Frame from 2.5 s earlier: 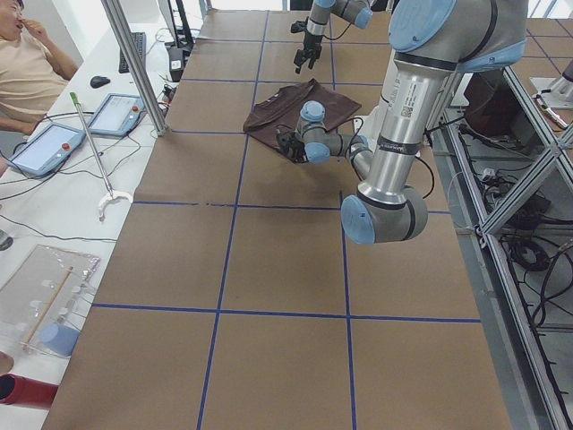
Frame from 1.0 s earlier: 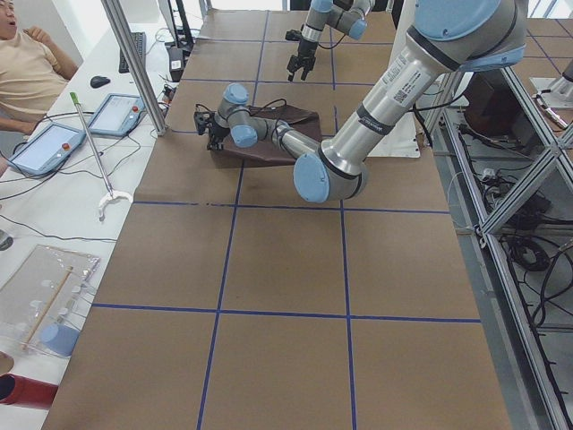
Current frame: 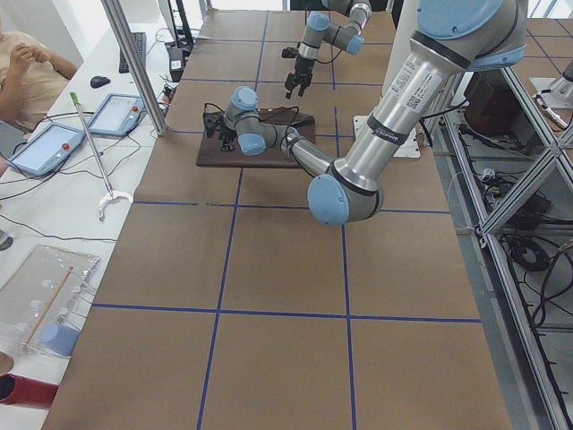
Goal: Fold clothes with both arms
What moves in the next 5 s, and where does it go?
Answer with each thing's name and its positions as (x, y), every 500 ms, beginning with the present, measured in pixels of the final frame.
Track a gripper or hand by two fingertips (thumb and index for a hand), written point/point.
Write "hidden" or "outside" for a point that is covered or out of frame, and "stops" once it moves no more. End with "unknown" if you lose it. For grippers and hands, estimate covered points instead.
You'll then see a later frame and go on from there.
robot's right gripper: (287, 98)/(299, 96) (291, 117)/(300, 112) (296, 123)/(303, 113) (303, 124)/(307, 113) (307, 117)/(310, 105) (310, 112)/(313, 101) (305, 115)/(313, 108) (305, 118)/(312, 113) (306, 122)/(313, 117) (307, 122)/(312, 119) (309, 120)/(310, 120)

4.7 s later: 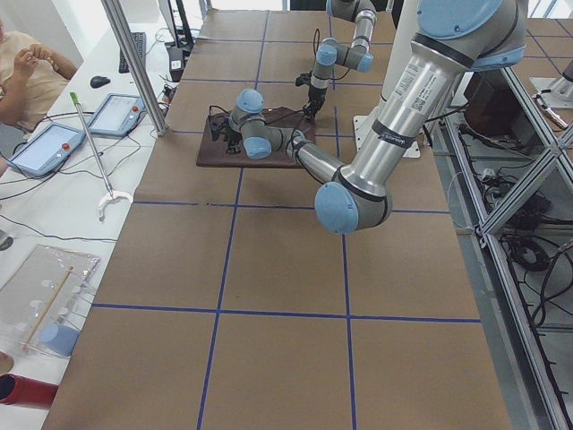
dark brown shirt: (257, 139) (259, 138) (261, 137) (262, 136) (262, 136) (262, 136) (263, 136) (263, 135) (267, 133) (274, 129) (270, 128)
robot's left gripper: (228, 152)/(225, 141) (229, 153)/(226, 142) (252, 148)/(248, 137) (291, 147)/(286, 136) (315, 158)/(307, 147) (322, 163)/(314, 153) (322, 164)/(316, 156) (319, 158)/(319, 157) (320, 147)/(319, 147) (325, 138)/(325, 137) (314, 126)/(314, 125)
robot's right gripper: (307, 122)/(312, 119) (309, 120)/(309, 120) (310, 116)/(311, 115) (312, 112)/(312, 112) (312, 111)/(312, 111) (312, 111)/(312, 111) (312, 111)/(312, 111) (312, 111)/(312, 111) (319, 106)/(319, 106) (327, 101)/(328, 101) (308, 92)/(308, 92)

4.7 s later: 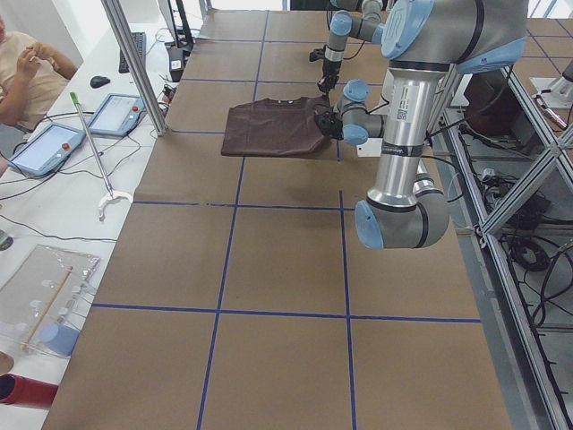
dark brown shirt: (276, 128) (267, 127) (260, 127) (257, 128) (254, 128) stops
hand on the left: (28, 53)/(35, 49) (28, 54)/(34, 51) (28, 54)/(35, 51) (29, 54)/(36, 51) (30, 54)/(37, 50) (30, 54)/(36, 51) (30, 55)/(36, 52) (31, 56)/(37, 52) (32, 57)/(38, 53) (47, 73)/(53, 67) (63, 90)/(69, 81)
hand on the right: (31, 49)/(26, 47) (31, 50)/(25, 45) (33, 52)/(27, 48) (35, 52)/(29, 47) (37, 51)/(31, 46) (37, 50)/(32, 47) (38, 50)/(33, 46) (39, 50)/(33, 45) (39, 50)/(34, 44) stops
robot's left gripper: (327, 135)/(327, 135) (302, 123)/(302, 122) (275, 121)/(275, 120) (265, 122)/(264, 121) (250, 124)/(250, 123) (238, 133)/(238, 132) (214, 141)/(214, 135) (228, 152)/(230, 133) (216, 199)/(227, 179) (194, 261)/(212, 236) (216, 296)/(229, 266)
robot's right gripper: (323, 99)/(324, 99) (297, 89)/(298, 89) (273, 89)/(274, 89) (262, 87)/(262, 86) (252, 88)/(252, 88) (240, 93)/(241, 93) (218, 93)/(226, 90) (216, 77)/(229, 73) (234, 43)/(241, 37) (250, 12)/(254, 5) (268, 8)/outside

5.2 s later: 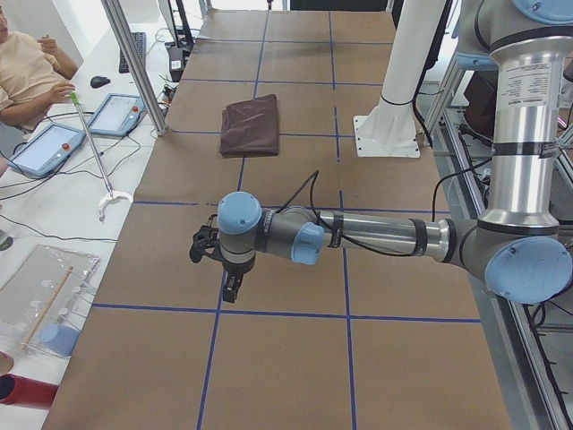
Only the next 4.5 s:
hand on the left: (70, 97)/(75, 87) (69, 95)/(74, 88) (69, 94)/(75, 95) (70, 93)/(76, 104) stops
hand on the right: (42, 47)/(38, 40) (39, 45)/(33, 40) (37, 43)/(30, 38) (35, 41)/(27, 37) (37, 40)/(31, 34) (37, 40)/(31, 36) (37, 40)/(31, 37) (37, 40)/(31, 37) (38, 39)/(33, 33) (38, 39)/(35, 29)
robot's left gripper: (231, 296)/(242, 266) (244, 296)/(254, 266) (257, 282)/(266, 252) (270, 302)/(277, 271) (268, 298)/(272, 267) (270, 288)/(273, 258) (272, 296)/(281, 267) (257, 296)/(265, 266) (253, 295)/(261, 264) (251, 299)/(259, 267)

